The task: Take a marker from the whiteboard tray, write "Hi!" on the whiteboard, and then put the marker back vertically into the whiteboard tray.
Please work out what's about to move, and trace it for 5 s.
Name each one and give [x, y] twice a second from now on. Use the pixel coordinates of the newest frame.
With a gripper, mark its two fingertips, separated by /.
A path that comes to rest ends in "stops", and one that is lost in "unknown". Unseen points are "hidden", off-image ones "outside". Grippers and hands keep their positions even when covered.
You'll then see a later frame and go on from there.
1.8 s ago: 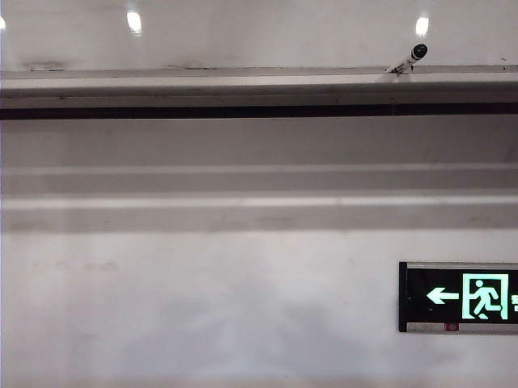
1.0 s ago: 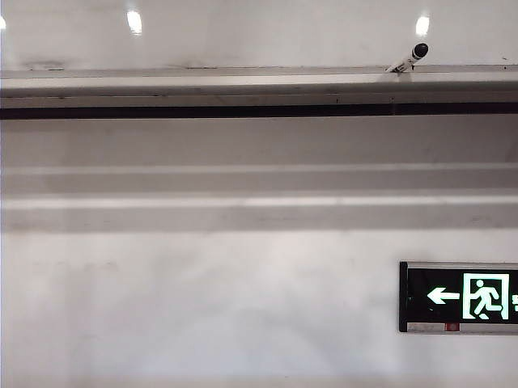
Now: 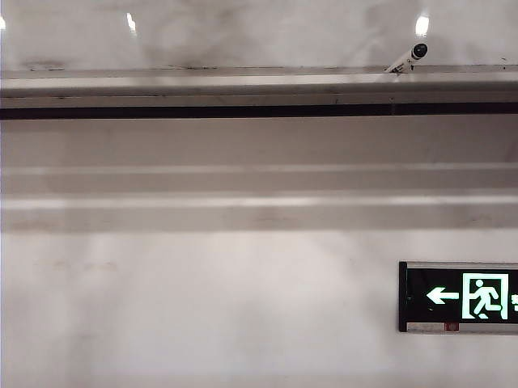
robot's right gripper: outside outside [379, 41]/[421, 44] [388, 64]/[415, 66] [394, 67]/[402, 68] [408, 5]/[416, 7] outside outside outside outside outside

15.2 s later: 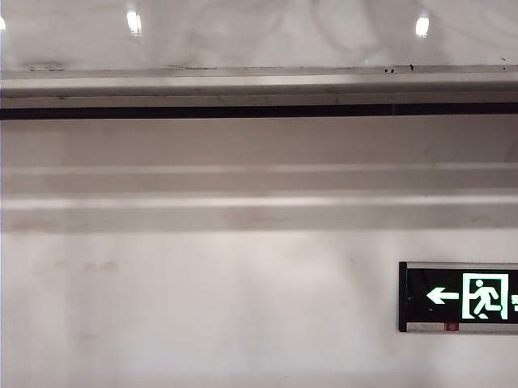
white marker with black end: hidden hidden hidden hidden hidden hidden hidden hidden [405, 1] [445, 37] [435, 56]
robot's right gripper: outside outside outside outside outside outside outside outside outside [439, 38]/[447, 39] [424, 65]/[432, 66]

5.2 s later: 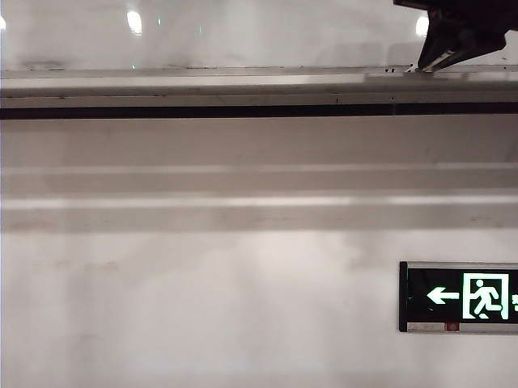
white marker with black end: [431, 63] [421, 62] [415, 61] stops
robot's left gripper: outside outside outside outside outside outside outside [66, 32]/[66, 32] outside outside outside
robot's right gripper: [420, 67]/[428, 68] [405, 68]/[428, 72] [399, 51]/[427, 57] outside outside outside outside outside stops

